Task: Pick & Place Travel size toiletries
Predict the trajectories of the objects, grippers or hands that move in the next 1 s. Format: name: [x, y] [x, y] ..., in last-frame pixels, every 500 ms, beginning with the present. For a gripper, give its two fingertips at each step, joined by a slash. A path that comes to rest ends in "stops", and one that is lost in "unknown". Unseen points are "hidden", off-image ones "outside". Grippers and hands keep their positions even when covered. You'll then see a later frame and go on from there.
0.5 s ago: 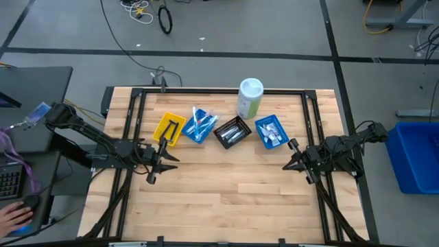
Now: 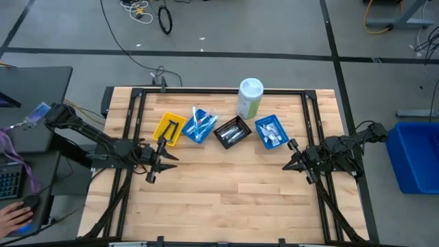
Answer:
robot's left gripper: [179, 160]/[178, 166] [171, 155]/[169, 161] [169, 157]/[167, 163]

